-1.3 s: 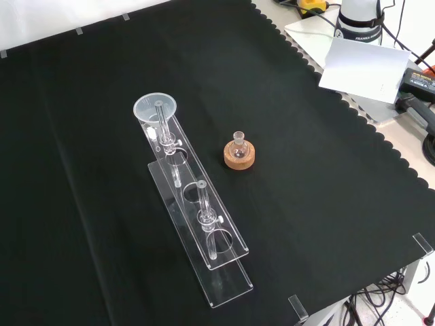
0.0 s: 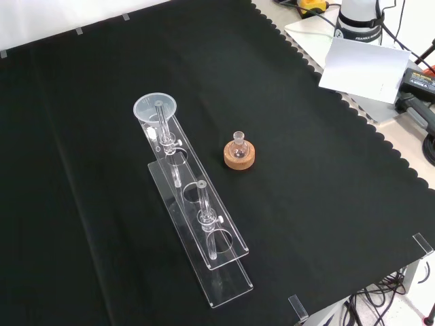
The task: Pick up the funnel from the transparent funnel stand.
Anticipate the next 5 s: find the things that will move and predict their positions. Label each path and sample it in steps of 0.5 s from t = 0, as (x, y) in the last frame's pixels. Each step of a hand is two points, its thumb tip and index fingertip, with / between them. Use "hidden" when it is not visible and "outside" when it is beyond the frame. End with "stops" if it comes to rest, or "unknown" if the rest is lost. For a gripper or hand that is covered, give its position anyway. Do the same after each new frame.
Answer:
white five-fingered robot hand: outside outside outside (176, 33)/(116, 16) (181, 60)/(119, 50) (186, 88)/(122, 84) (189, 107)/(124, 108) (189, 113)/(124, 115) (187, 115)/(123, 117) stops

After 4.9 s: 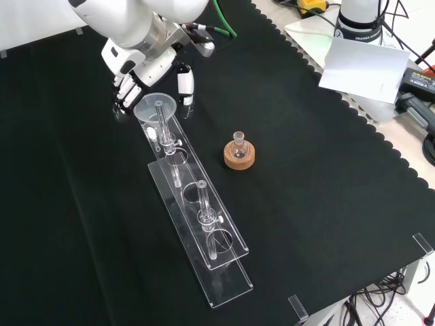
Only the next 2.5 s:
translucent plastic funnel: (155, 114) (155, 114) (155, 114) (156, 114) (155, 98) (153, 80)
white five-fingered robot hand: (185, 117)/(123, 120) (183, 113)/(122, 116) (185, 115)/(125, 120) (184, 115)/(126, 119) (184, 101)/(125, 100) (183, 84)/(122, 77)

